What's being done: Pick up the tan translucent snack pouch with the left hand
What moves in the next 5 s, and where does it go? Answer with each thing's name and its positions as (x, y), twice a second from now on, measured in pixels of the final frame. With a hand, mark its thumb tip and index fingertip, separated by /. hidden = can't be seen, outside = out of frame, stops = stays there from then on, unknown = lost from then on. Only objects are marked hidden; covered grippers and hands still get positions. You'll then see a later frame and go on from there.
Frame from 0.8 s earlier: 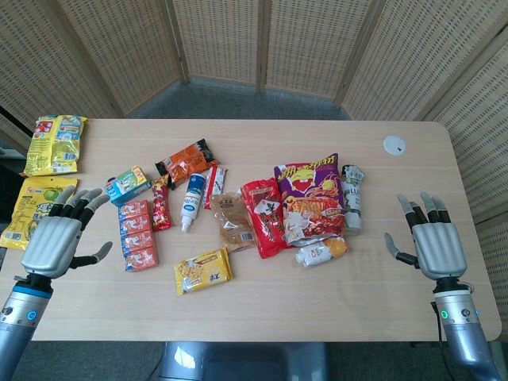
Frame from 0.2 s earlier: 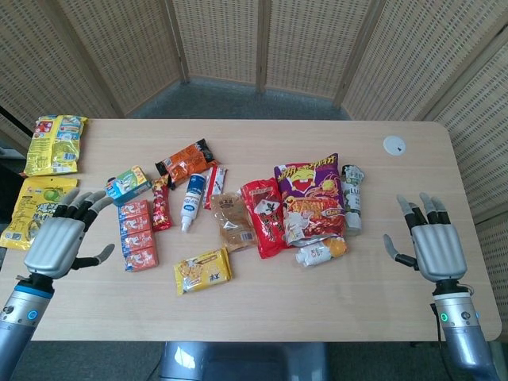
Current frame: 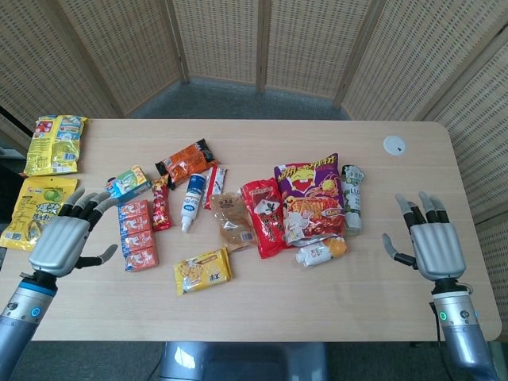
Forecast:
tan translucent snack pouch: (233, 221) (233, 221) (233, 221) (233, 221) (233, 221) (233, 221) (237, 220) (240, 215) (240, 204) (241, 190) (246, 164)
left robot hand: (116, 246)/(117, 200) (129, 244)/(146, 201) (160, 248)/(189, 209) (187, 249)/(219, 214) (205, 247)/(236, 214) (219, 245)/(248, 213) (231, 241)/(258, 212) (237, 235)/(256, 213) (237, 216)/(251, 199) (238, 195)/(248, 182) (239, 167)/(252, 151)
right robot hand: (385, 234)/(398, 195) (385, 237)/(398, 196) (391, 240)/(405, 197) (396, 240)/(411, 197) (404, 239)/(420, 196) (410, 240)/(429, 198) (417, 243)/(435, 200) (419, 244)/(439, 202) (417, 244)/(437, 201) (413, 244)/(432, 201) (401, 247)/(417, 204)

